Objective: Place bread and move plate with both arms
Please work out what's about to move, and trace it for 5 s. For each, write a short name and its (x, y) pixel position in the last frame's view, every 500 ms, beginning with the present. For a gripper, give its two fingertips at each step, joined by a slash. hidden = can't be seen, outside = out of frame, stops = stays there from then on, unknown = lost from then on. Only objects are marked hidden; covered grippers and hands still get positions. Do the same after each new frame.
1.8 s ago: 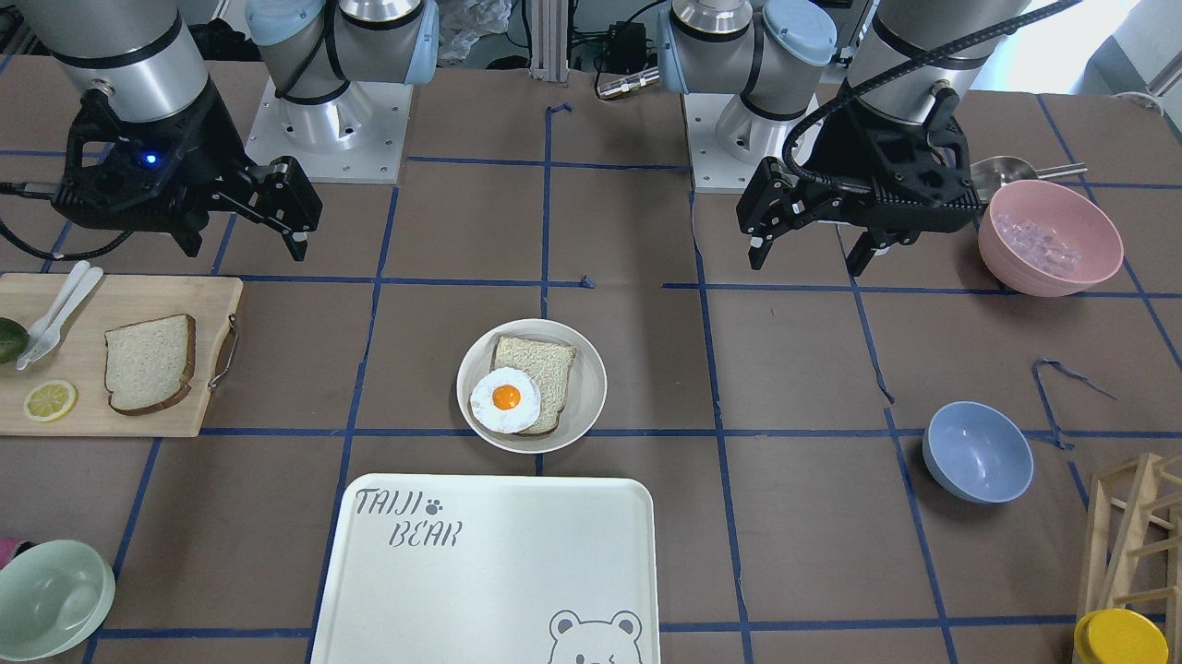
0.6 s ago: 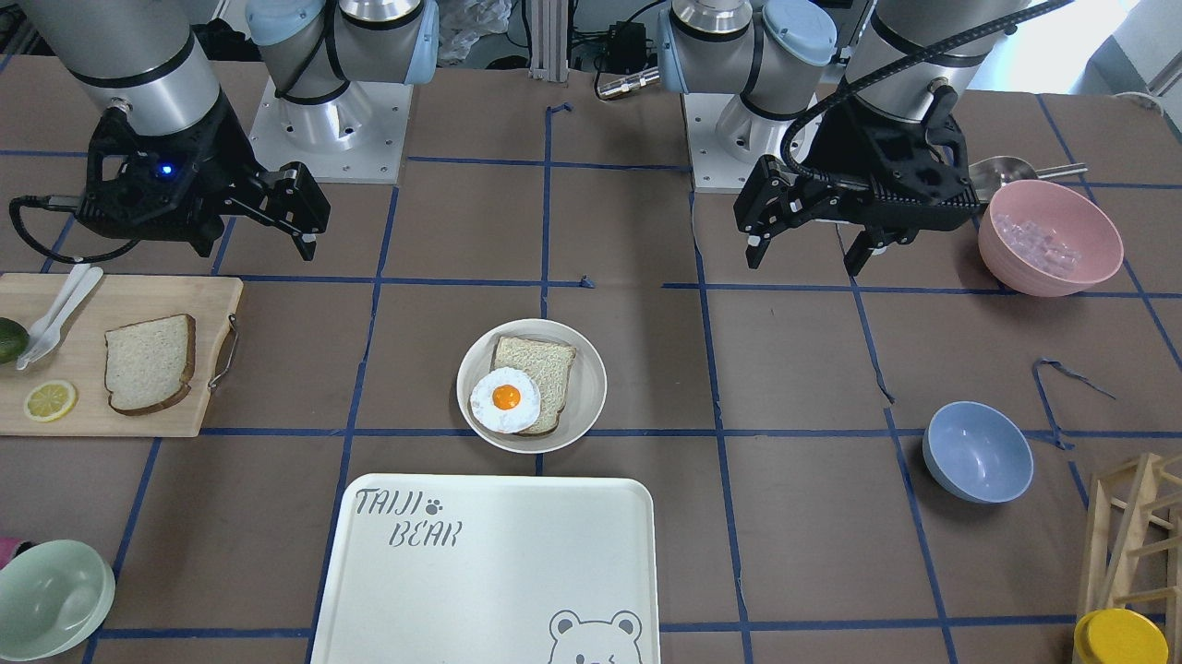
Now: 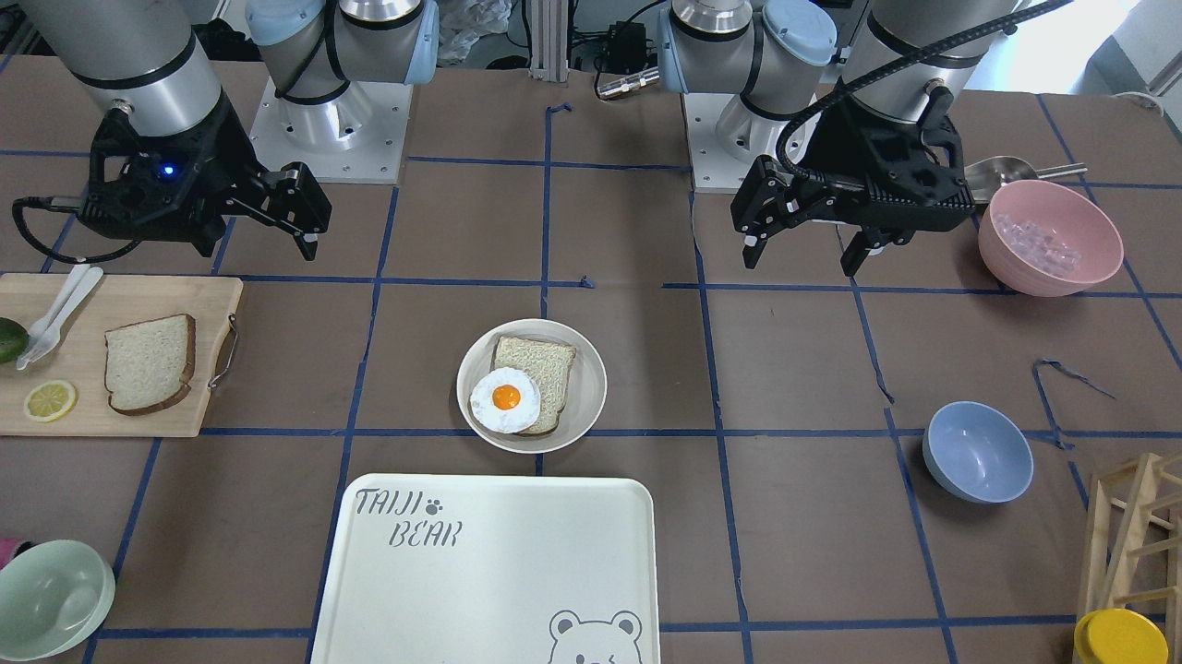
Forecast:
robot's right gripper: (309, 254)/(215, 251) (309, 256)/(217, 252) (308, 259)/(216, 255) (242, 279)/(154, 263) (201, 313)/(130, 287) (178, 368)/(111, 338) (181, 396)/(126, 372) (190, 404)/(141, 382) (191, 403)/(146, 383) (187, 405)/(144, 385) (185, 399)/(159, 386)

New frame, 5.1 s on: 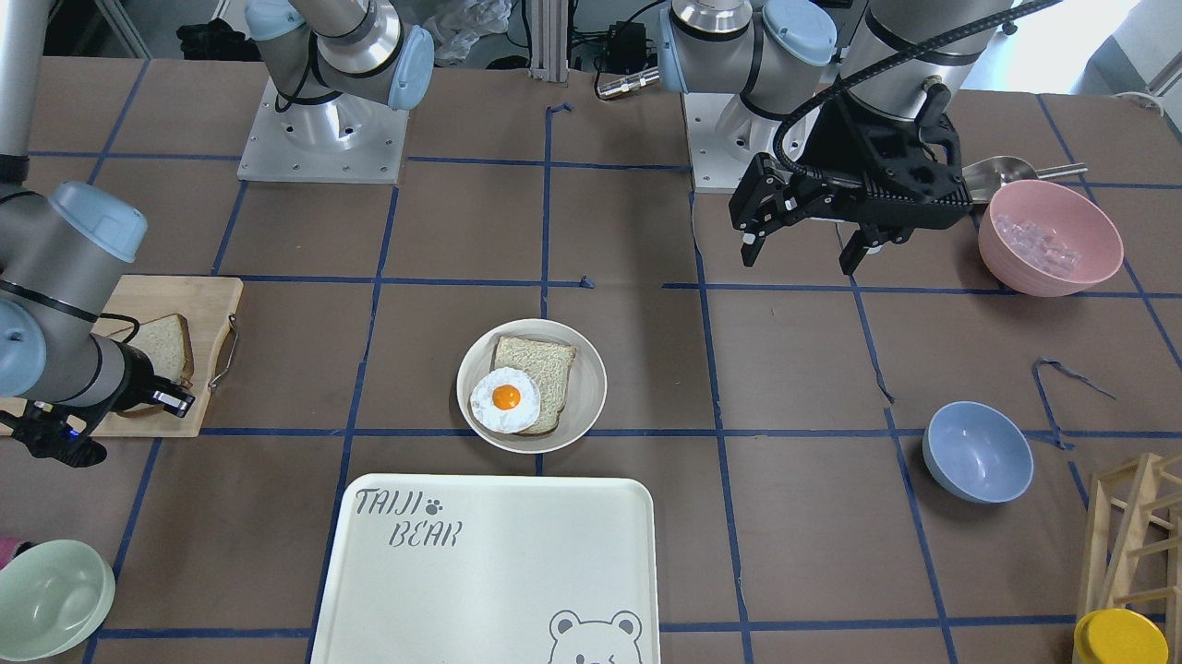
bread slice with brown crust: (148, 363) (145, 355) (142, 348) (139, 340) (274, 347) (387, 358) (481, 370) (517, 368) (523, 359) (527, 364) (531, 374)
robot's right gripper: (183, 396)/(165, 387) (176, 383)/(173, 382) (159, 354)/(155, 352) (149, 343)/(145, 341) (294, 356)/(291, 353) (425, 371)/(422, 368) (497, 385)/(495, 381) (516, 380)/(515, 376) (524, 371)/(522, 367) (521, 371)/(520, 368) (523, 389)/(518, 378)

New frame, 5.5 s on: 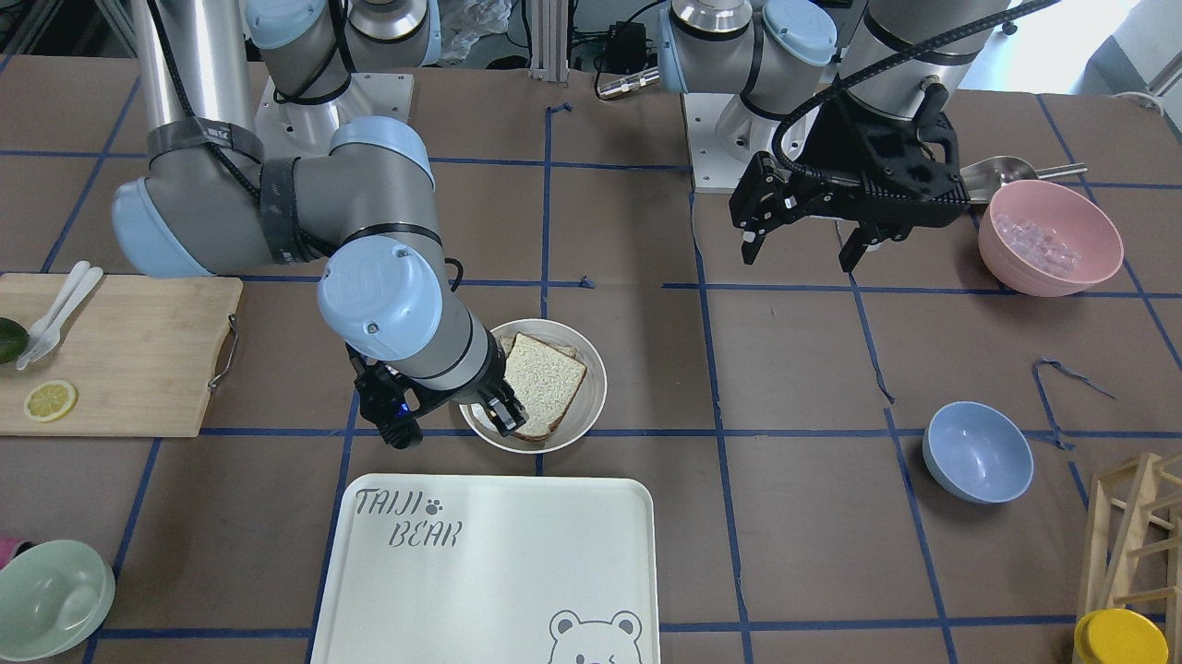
bread slice with brown crust: (536, 386) (536, 386) (536, 386) (536, 386) (536, 386) (536, 386) (537, 387) (537, 387) (526, 403) (513, 414) (504, 459)
round white plate: (532, 386) (532, 386) (532, 386) (532, 386) (532, 386) (532, 386) (533, 386) (534, 386) (520, 399) (507, 409) (496, 452)
pale bread slice: (532, 384) (532, 384) (532, 384) (532, 384) (532, 384) (532, 384) (533, 384) (534, 384) (520, 396) (508, 404) (498, 446)
fried egg: (504, 400) (504, 400) (504, 400) (504, 400) (504, 400) (505, 401) (506, 401) (508, 402) (498, 421) (486, 435) (475, 482)
robot's left gripper: (834, 270)/(747, 262) (829, 271)/(742, 264) (795, 305)/(713, 302) (704, 351)/(628, 349) (669, 388)/(602, 388) (643, 399)/(581, 401) (627, 403)/(577, 404) (612, 407)/(586, 408) (591, 405)/(586, 405) (577, 401)/(574, 401) (578, 430)/(575, 430)
robot's right gripper: (517, 408)/(499, 378) (409, 395)/(349, 351) (327, 357)/(255, 321) (319, 309)/(230, 299) (320, 271)/(229, 267) stops

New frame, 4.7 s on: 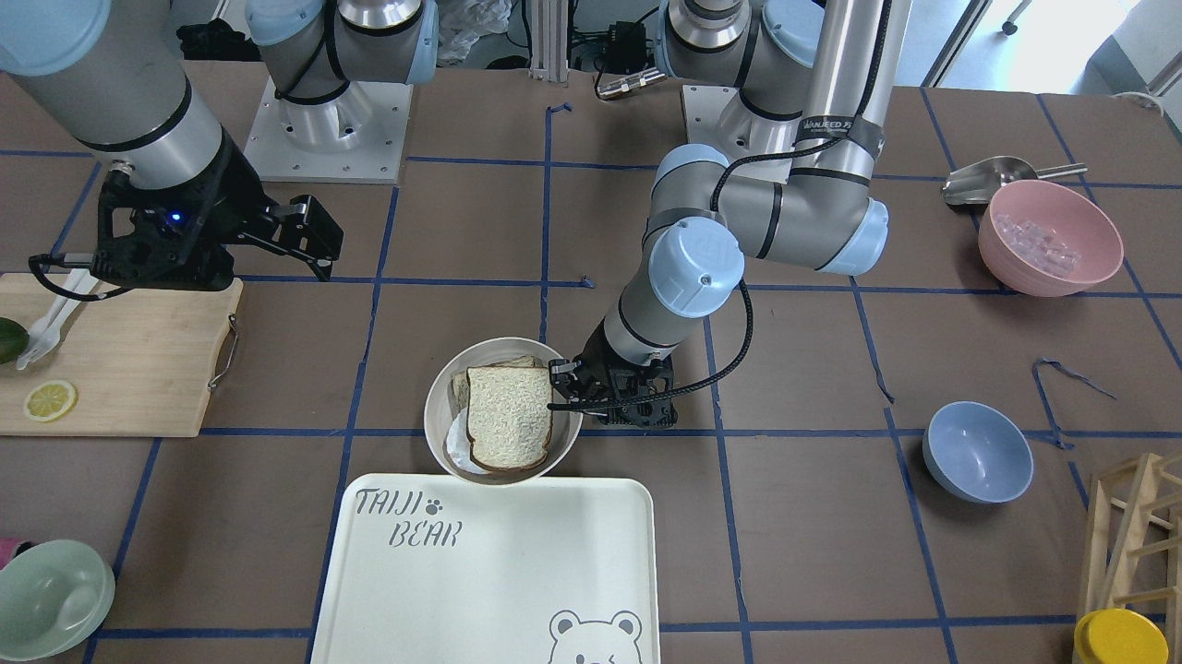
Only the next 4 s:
bread slice with brown crust: (508, 417) (502, 485) (496, 553) (494, 589) stops
round white plate: (502, 411) (492, 477) (482, 543) (476, 578) stops
pale bread slice: (504, 406) (494, 470) (483, 535) (477, 570) stops
fried egg: (482, 439) (471, 509) (460, 579) (456, 616) stops
robot's left gripper: (576, 406)/(573, 406) (577, 458)/(574, 458) (567, 536)/(564, 536) (561, 574)/(558, 574) (590, 568)/(554, 570) (674, 504)/(599, 501) (746, 332)/(661, 324) (803, 253)/(716, 249) (808, 264)/(721, 261)

